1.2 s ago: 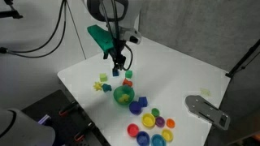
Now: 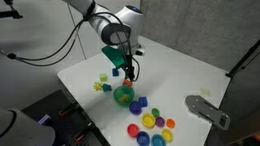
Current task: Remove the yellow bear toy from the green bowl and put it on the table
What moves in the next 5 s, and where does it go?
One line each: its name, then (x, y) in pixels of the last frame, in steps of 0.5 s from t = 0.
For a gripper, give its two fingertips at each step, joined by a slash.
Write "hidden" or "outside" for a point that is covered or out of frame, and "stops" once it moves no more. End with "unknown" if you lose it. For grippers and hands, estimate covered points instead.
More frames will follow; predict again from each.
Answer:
yellow bear toy: (124, 98) (124, 98) (124, 98) (124, 98) (124, 98) hidden hidden (125, 95) (123, 88) (114, 86) (111, 95)
gripper: (125, 78)/(117, 69) (127, 88)/(119, 80) (127, 91)/(119, 82) (128, 98)/(121, 89) (127, 101)/(120, 92) (125, 104)/(119, 96) (124, 103)/(121, 98) (125, 99)/(122, 95) (124, 90)/(120, 86) (116, 83)/(111, 78) (119, 86)/(112, 77)

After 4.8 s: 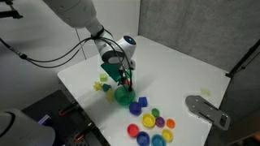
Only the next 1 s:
gripper: (118, 85)/(110, 76) (124, 88)/(116, 79) (131, 86)/(122, 78)

